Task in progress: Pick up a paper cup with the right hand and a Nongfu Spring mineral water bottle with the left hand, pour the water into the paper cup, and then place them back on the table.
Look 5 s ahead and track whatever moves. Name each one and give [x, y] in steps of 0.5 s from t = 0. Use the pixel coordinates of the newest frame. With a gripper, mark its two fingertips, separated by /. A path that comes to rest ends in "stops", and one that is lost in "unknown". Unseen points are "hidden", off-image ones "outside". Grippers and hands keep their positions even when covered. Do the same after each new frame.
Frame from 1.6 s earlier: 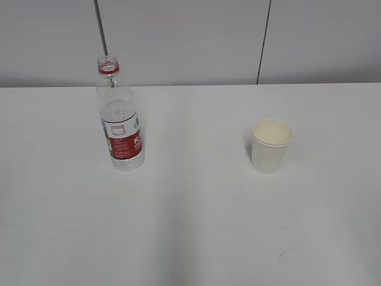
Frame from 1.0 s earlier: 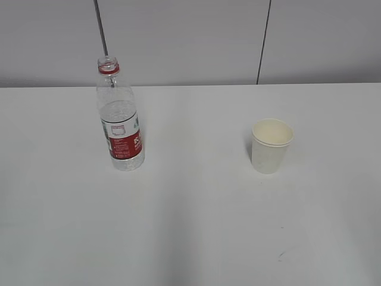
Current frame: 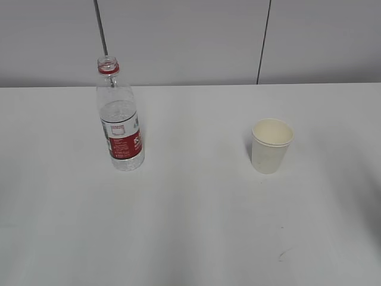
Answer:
white paper cup: [271, 145] [271, 145] [271, 145] [271, 145] [271, 145] [271, 145] [271, 145] [270, 140] stops
robot's left gripper: outside outside outside outside outside outside outside outside outside outside [4, 101]/[37, 111]
robot's right gripper: outside outside [343, 103]/[377, 95] [301, 133]/[327, 126] [301, 143]/[327, 139] [290, 159]/[320, 154] [271, 157]/[298, 151] [254, 152]/[277, 144] [250, 148]/[273, 141] [253, 147]/[271, 142] [253, 146]/[271, 141]

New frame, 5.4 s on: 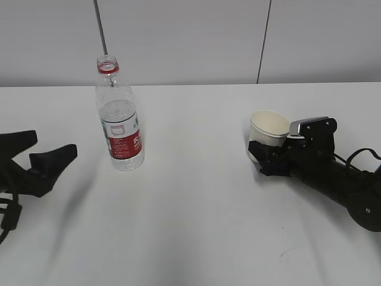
clear water bottle with red label: [120, 118] [120, 118] [120, 118] [119, 117] [118, 116] [116, 109] [112, 106] [110, 105] [110, 104] [111, 102] [112, 101]
white paper cup: [268, 137] [268, 137] [268, 137] [263, 141] [243, 145] [211, 149] [203, 154] [191, 156] [184, 159] stops
robot's left gripper: [39, 138]/[66, 148] [87, 136]/[110, 147] [116, 127]/[138, 136] [123, 127]/[139, 132] [123, 126]/[138, 132] [118, 110]/[134, 120] [108, 100]/[123, 115] [105, 98]/[118, 115] [102, 93]/[113, 112] [102, 86]/[111, 106] [98, 80]/[106, 100]
robot's right gripper: [253, 146]/[271, 141] [253, 146]/[271, 141] [253, 146]/[271, 141] [251, 147]/[269, 142] [232, 158]/[246, 148] [193, 163]/[205, 149] [192, 168]/[203, 153] [182, 171]/[193, 155] [173, 175]/[184, 158] stops

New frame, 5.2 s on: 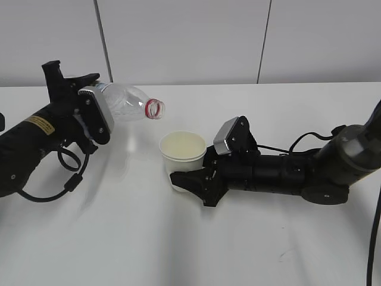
clear water bottle with red label: [112, 101] [113, 101] [118, 104] [118, 104] [118, 104] [118, 103] [118, 103] [118, 103] [118, 103] [119, 103] [121, 104]
robot's left gripper: [98, 80]/[106, 100] [99, 80]/[106, 100] [106, 81]/[112, 101] stops

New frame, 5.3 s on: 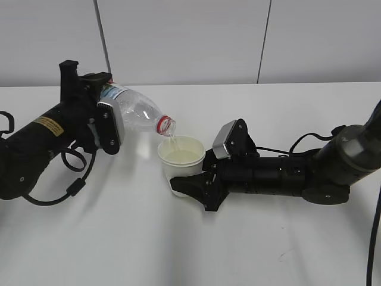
clear water bottle with red label: [123, 104] [117, 100] [111, 97] [101, 91] [93, 81] [88, 72] [88, 74] [93, 88] [94, 92] stops
white paper cup: [182, 166] [183, 163] [184, 160] [186, 156] [190, 149] [201, 135] [220, 116] [235, 112] [235, 118] [236, 119] [239, 120]
robot's left gripper: [109, 80]/[113, 99] [106, 79]/[112, 98] [104, 78]/[113, 98] [94, 81]/[110, 97] [92, 86]/[112, 93] [93, 88]/[112, 91] [93, 88]/[112, 91] [97, 105]/[116, 109] stops
robot's right gripper: [174, 181]/[184, 164] [174, 180]/[185, 163] [175, 176]/[186, 160] [177, 170]/[189, 155] [179, 162]/[193, 149] [187, 147]/[202, 137] [208, 126]/[226, 120] [222, 121]/[242, 117] [223, 127]/[243, 122] [224, 129]/[244, 125] [222, 129]/[246, 124]

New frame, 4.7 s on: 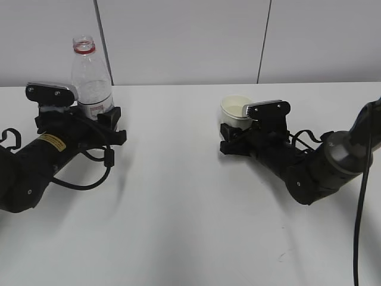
clear water bottle with red label: [94, 92] [94, 92] [94, 92] [92, 93] [89, 96] [92, 103] stops
robot's left gripper: [98, 108]/[116, 111] [98, 108]/[116, 111] [98, 108]/[116, 111] [97, 108]/[115, 111] [91, 107]/[110, 110] [95, 116]/[113, 119] [92, 117]/[116, 121] [89, 106]/[115, 111] [79, 92]/[106, 97] [67, 58]/[97, 63] [67, 33]/[98, 37]
robot's right gripper: [224, 129]/[244, 125] [222, 129]/[246, 124] [224, 131]/[248, 126] [230, 134]/[255, 129] [242, 136]/[268, 131] [247, 130]/[275, 124] [247, 129]/[275, 124] [250, 124]/[278, 118] [256, 107]/[285, 102] [258, 79]/[289, 74] [253, 51]/[284, 47]

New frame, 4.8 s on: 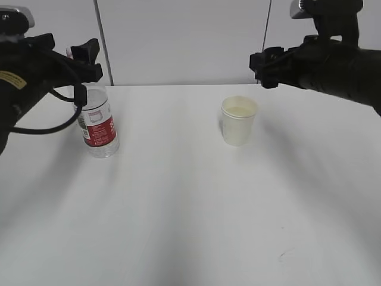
robot's left gripper: [62, 40]/[93, 44] outside/[105, 0] outside [4, 23]/[40, 21] outside/[23, 23] outside outside outside outside stops
robot's right gripper: [254, 61]/[285, 57] [254, 23]/[286, 20] outside [293, 17]/[334, 18] [291, 31]/[332, 34] [360, 80]/outside outside outside outside outside outside

